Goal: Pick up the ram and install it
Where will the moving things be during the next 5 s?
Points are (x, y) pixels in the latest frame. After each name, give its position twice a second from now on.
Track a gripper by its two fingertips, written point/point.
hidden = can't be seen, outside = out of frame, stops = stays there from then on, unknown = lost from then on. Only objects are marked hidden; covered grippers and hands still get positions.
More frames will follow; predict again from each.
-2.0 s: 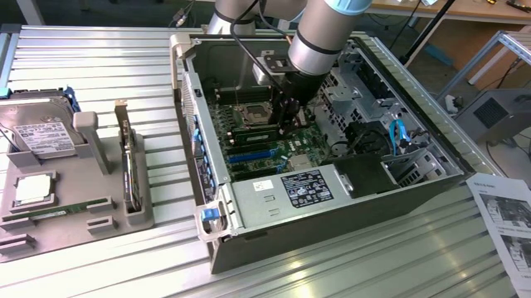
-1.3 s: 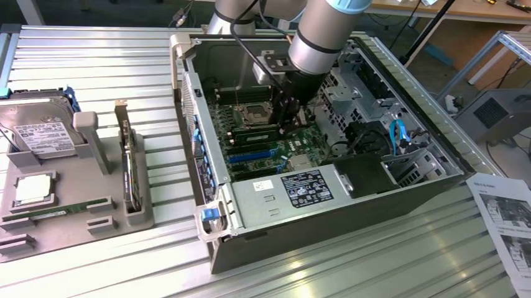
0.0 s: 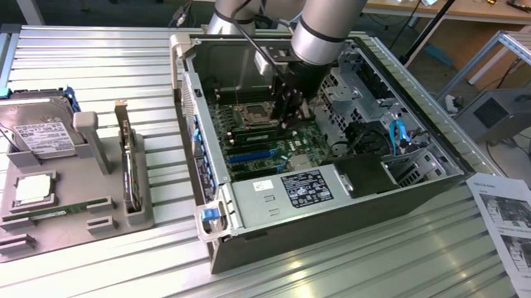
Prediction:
black robot gripper: (283, 130)/(274, 116) (284, 128)/(274, 114) (284, 126)/(275, 112) (285, 124)/(275, 110) (286, 121)/(276, 107) (287, 118)/(277, 104) (288, 115)/(278, 101) (289, 112)/(279, 98) (291, 110)/(281, 96) stops

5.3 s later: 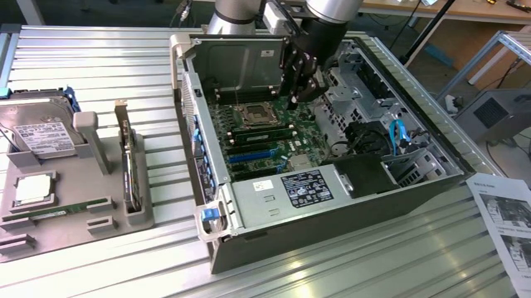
black robot gripper: (292, 107)/(281, 93) (293, 105)/(282, 91) (293, 104)/(282, 90) (293, 104)/(282, 90) (291, 103)/(284, 93) (290, 101)/(285, 96) (289, 100)/(286, 98) (289, 100)/(286, 98) (289, 100)/(287, 98) (291, 100)/(289, 98) (296, 100)/(293, 97)

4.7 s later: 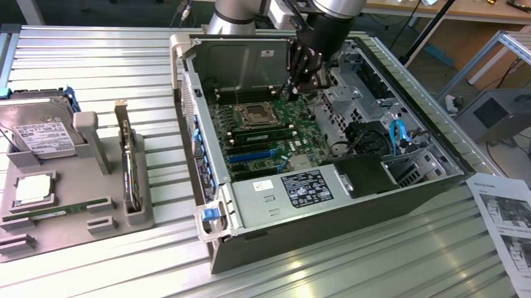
black robot gripper: (292, 100)/(290, 98) (298, 100)/(295, 97) (304, 99)/(301, 97) (305, 100)/(302, 97) (305, 100)/(303, 98) (306, 101)/(304, 98) (307, 101)/(304, 99) (305, 104)/(303, 101) (304, 107)/(301, 104) (302, 110)/(300, 107) (301, 113)/(298, 110)

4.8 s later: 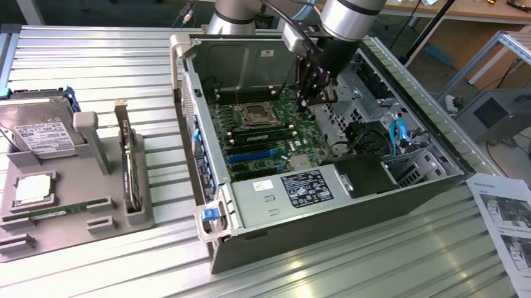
black robot gripper: (301, 112)/(299, 109) (300, 115)/(298, 112) (299, 118)/(296, 115) (297, 121)/(295, 118) (296, 123)/(294, 120) (295, 125)/(292, 123) (294, 128)/(291, 125) stops

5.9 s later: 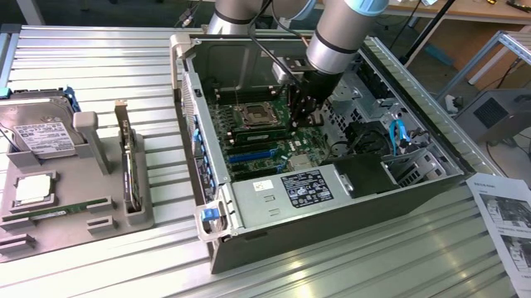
black robot gripper: (292, 132)/(290, 130) (293, 130)/(290, 127) (294, 127)/(291, 125) (291, 128)/(289, 125) (287, 128)/(285, 126) (281, 129)/(279, 126) (276, 129)/(273, 127) (270, 130)/(267, 127) (265, 131)/(263, 128) stops

